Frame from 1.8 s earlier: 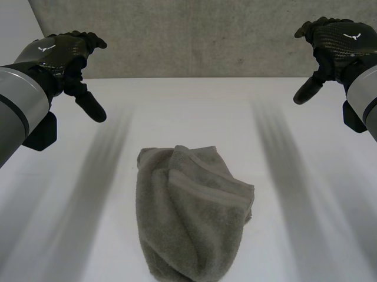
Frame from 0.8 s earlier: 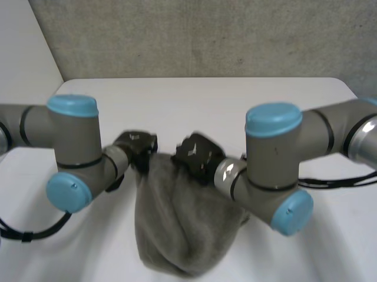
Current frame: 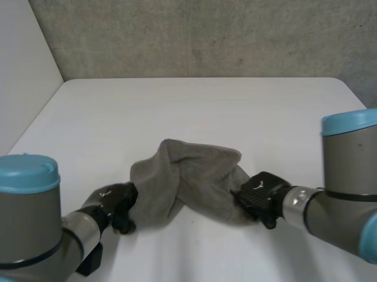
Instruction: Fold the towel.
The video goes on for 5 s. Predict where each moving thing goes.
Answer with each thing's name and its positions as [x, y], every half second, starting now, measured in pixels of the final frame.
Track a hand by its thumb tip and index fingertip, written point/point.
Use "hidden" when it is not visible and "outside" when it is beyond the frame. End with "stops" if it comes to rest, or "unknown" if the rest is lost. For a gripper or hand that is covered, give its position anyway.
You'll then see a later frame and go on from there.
gray towel: [191, 185] [190, 206] [192, 208] [192, 131] [190, 124] [190, 155] [191, 155] [191, 156] [193, 153] [194, 153] [197, 148]
left robot hand: [130, 229]/[132, 210] [120, 225]/[137, 157] [138, 208]/[152, 163] [133, 102]/[142, 80] [127, 129]/[136, 118] [128, 187]/[137, 173] [127, 195]/[136, 175] [125, 196]/[134, 168] [125, 198]/[134, 176] [128, 197]/[137, 181] [125, 178]/[132, 165]
right robot hand: [257, 217]/[235, 196] [284, 208]/[249, 172] [251, 192]/[230, 166] outside [250, 195]/[232, 180] [260, 183]/[243, 167] [270, 175]/[256, 159] [273, 173]/[262, 159] [282, 164]/[272, 150] [282, 163]/[274, 149] [284, 158]/[275, 144]

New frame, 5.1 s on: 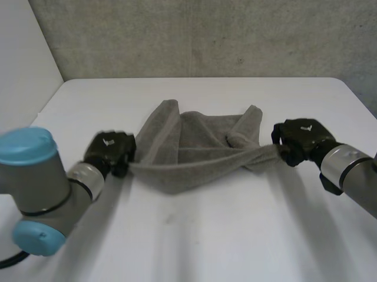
gray towel: [197, 147] [199, 96] [201, 45] [201, 70] [201, 113] [202, 148] [202, 149] [202, 148] [201, 146] [207, 157] [213, 168]
left robot hand: [124, 173]/[131, 161] outside outside outside outside [86, 160]/[94, 150] [87, 160]/[95, 150] [87, 159]/[94, 149] [83, 156]/[90, 147] [86, 155]/[94, 147] [88, 154]/[97, 146]
right robot hand: [285, 157]/[276, 142] outside outside outside outside [290, 215]/[275, 177] [282, 196]/[270, 176] [275, 196]/[267, 173] [296, 180]/[289, 167] [311, 173]/[298, 158] [326, 167]/[307, 150]

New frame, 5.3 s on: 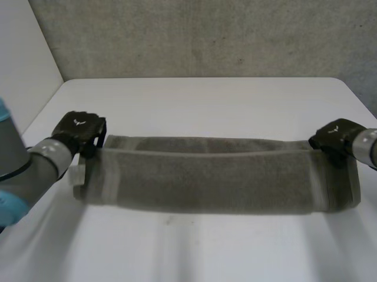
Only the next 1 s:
gray towel: [216, 175] [215, 168] [215, 167]
left robot hand: [90, 154]/[100, 146] [110, 142]/[120, 116] [101, 134]/[107, 84]
right robot hand: [335, 163]/[312, 145] [320, 154]/[300, 125] [327, 155]/[309, 113]

